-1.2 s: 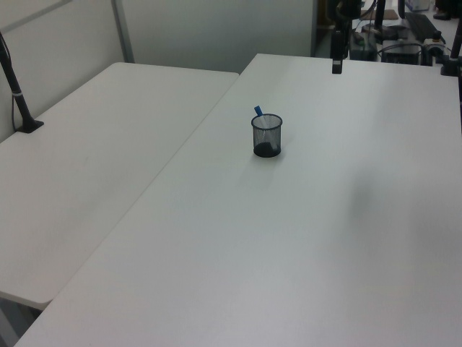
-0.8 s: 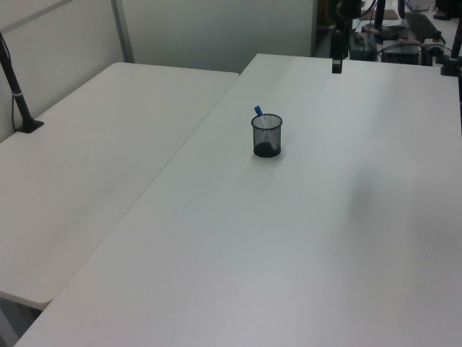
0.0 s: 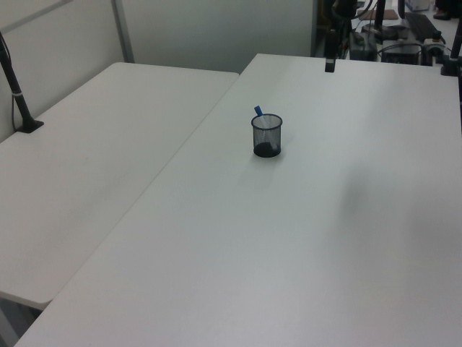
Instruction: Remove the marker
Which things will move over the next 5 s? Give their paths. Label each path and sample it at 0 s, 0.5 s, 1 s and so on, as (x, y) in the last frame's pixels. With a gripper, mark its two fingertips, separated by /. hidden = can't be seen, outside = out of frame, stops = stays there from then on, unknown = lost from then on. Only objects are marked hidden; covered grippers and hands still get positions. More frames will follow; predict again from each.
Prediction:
blue-capped white marker: (266, 129) (266, 129) (266, 129) (266, 129) (266, 129) (266, 118) (266, 101) (270, 108) (272, 136) (275, 161) (278, 169)
gripper: (335, 57)/(329, 71) (303, 71)/(291, 84) (278, 89)/(262, 100) (268, 102)/(253, 114) (261, 110)/(255, 114) (257, 107)/(254, 110) (258, 73)/(254, 75) (259, 89)/(256, 92) (258, 126)/(255, 129) (258, 148)/(255, 152) (260, 139)/(246, 156)

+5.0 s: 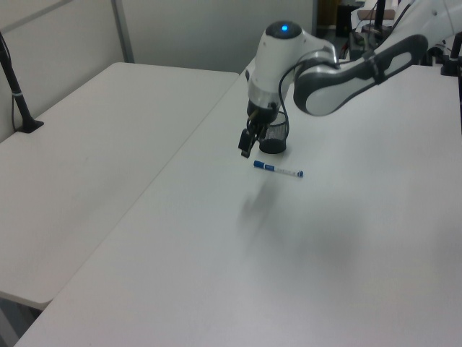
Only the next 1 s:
gripper: (261, 137)/(246, 155) (295, 95)/(281, 115) (338, 60)/(330, 75)

